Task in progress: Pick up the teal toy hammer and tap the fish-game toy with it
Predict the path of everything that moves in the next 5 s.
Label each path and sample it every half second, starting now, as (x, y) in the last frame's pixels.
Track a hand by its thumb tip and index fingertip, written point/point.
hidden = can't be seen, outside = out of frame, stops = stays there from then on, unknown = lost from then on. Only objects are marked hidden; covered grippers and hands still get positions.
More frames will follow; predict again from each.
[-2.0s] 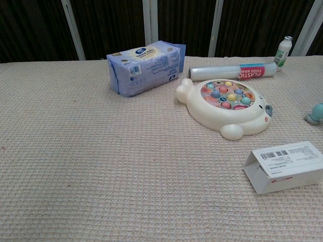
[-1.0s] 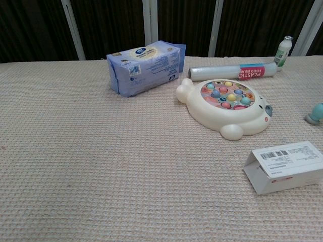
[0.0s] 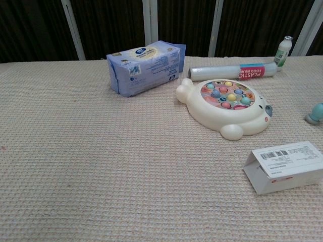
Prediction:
teal toy hammer: (319, 113) (319, 113) (319, 113) (319, 113) (318, 108) (315, 92) (292, 83) (273, 82) (270, 86) (264, 79) (256, 80)
five-fingered robot hand: outside outside outside outside outside (317, 95)/(309, 98) (291, 85)/(284, 90) (270, 84)/(265, 89) (266, 89)/(263, 94) (260, 81)/(257, 87) (252, 84)/(250, 89)

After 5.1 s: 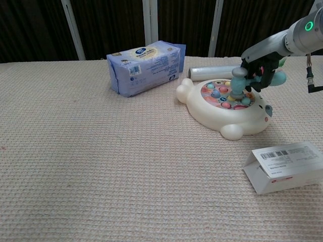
teal toy hammer: (254, 81) (262, 77) (282, 81) (300, 99) (304, 107) (308, 110) (310, 111) stops
five-fingered robot hand: (250, 85)/(248, 90) (257, 81)/(255, 87) (278, 85)/(275, 91) (300, 102)/(296, 107) (303, 111)/(299, 116) (305, 115)/(300, 121) (307, 117)/(303, 122) (308, 118)/(303, 121) (308, 118)/(300, 117) (308, 118)/(296, 110) (308, 116)/(288, 103)

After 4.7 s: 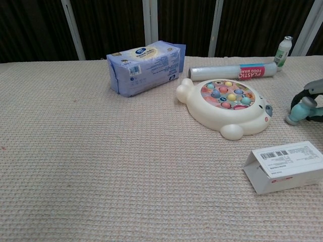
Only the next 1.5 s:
five-fingered robot hand: (307, 118)/(292, 110) (308, 114)/(285, 98) (308, 111)/(283, 92) (317, 107)/(291, 87)

